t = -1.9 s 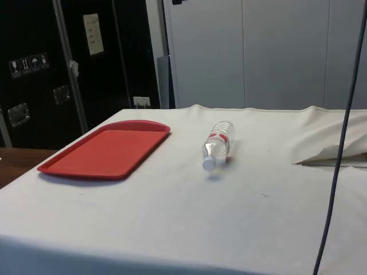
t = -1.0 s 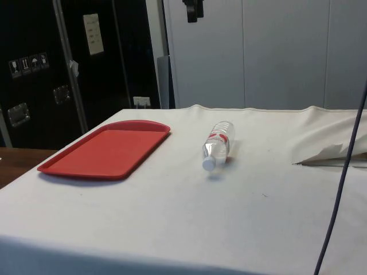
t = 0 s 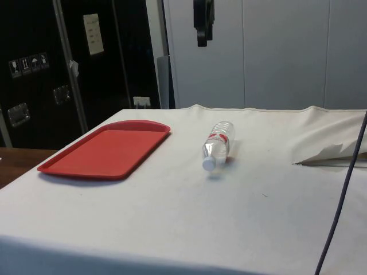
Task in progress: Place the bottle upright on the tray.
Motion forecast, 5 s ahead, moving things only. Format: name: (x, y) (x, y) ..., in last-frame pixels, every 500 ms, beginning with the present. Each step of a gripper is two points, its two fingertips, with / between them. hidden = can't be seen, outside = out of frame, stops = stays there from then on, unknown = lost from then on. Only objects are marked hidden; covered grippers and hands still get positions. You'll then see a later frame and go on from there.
black two-finger gripper: (202, 45)/(208, 39) (207, 58)/(212, 51) (209, 63)/(212, 55) (211, 70)/(212, 61) (213, 79)/(211, 69) (214, 88)/(209, 77) (214, 97)/(206, 85) (216, 99)/(205, 86) (218, 100)/(204, 85) (221, 105)/(205, 90) (224, 109)/(205, 94)

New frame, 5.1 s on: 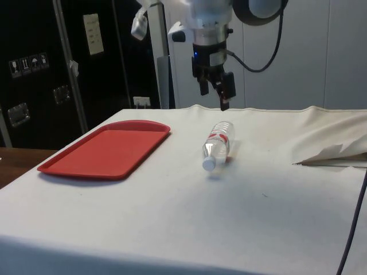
black two-finger gripper: (225, 109)/(205, 95) (227, 113)/(205, 98) (230, 116)/(205, 101) (231, 119)/(205, 105) (231, 124)/(203, 111) (232, 128)/(201, 116) (232, 131)/(200, 121) (233, 132)/(200, 123) (234, 132)/(200, 125) (233, 135)/(198, 129) (232, 139)/(197, 134)

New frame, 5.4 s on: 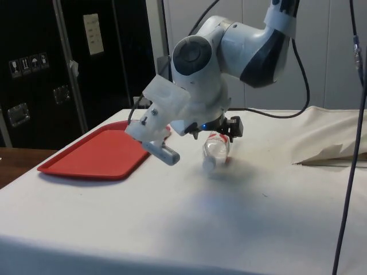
clear plastic bottle: (219, 144) (219, 144) (219, 144) (219, 144) (219, 143) (217, 139) (210, 128) (202, 116) (194, 105) (185, 98) (177, 95)
black two-finger gripper: (231, 142)/(196, 138) (232, 143)/(197, 141) (233, 142)/(198, 141) (233, 150)/(199, 148) (229, 149)/(206, 148) (225, 144)/(207, 143) (219, 132)/(201, 130) (211, 120)/(194, 118) (202, 109)/(185, 106) (193, 101)/(177, 98) (183, 99)/(167, 95)

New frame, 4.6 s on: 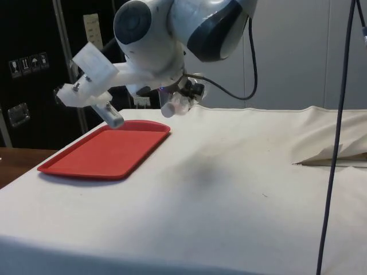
clear plastic bottle: (183, 96) (174, 95) (162, 97) (150, 101) (136, 104) (127, 105) (120, 106) (115, 106) (111, 105) (105, 106) (102, 106)
black two-finger gripper: (191, 100)/(175, 96) (180, 100)/(165, 95) (166, 102)/(153, 98) (153, 105)/(142, 101) (137, 109)/(129, 103) (127, 110)/(121, 103) (120, 110)/(115, 103) (116, 109)/(112, 102) (111, 108)/(107, 101) (105, 108)/(103, 101) (102, 107)/(102, 100)

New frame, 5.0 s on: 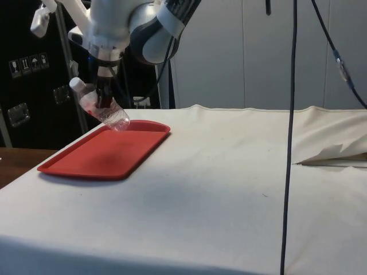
clear plastic bottle: (102, 106) (98, 106) (94, 106) (90, 105) (88, 105) (87, 104) (88, 104) (90, 105) (93, 109) stops
black two-finger gripper: (102, 107)/(102, 100) (98, 107)/(99, 100) (93, 106)/(96, 99) (88, 105)/(93, 98) (84, 104)/(92, 97) (82, 103)/(91, 96) (82, 103)/(92, 96) (84, 103)/(94, 97) (87, 107)/(97, 101) stops

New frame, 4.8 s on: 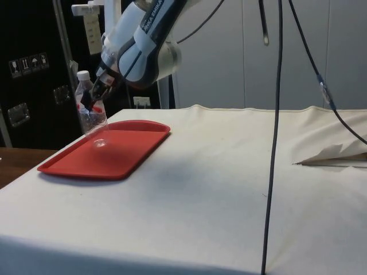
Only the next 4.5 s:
black two-finger gripper: (87, 109)/(97, 103) (86, 109)/(97, 103) (84, 109)/(98, 101) (82, 108)/(99, 99) (79, 104)/(99, 94) (75, 89)/(96, 81) (71, 75)/(92, 68) (67, 59)/(89, 53) (63, 42)/(84, 38) (58, 25)/(80, 23)

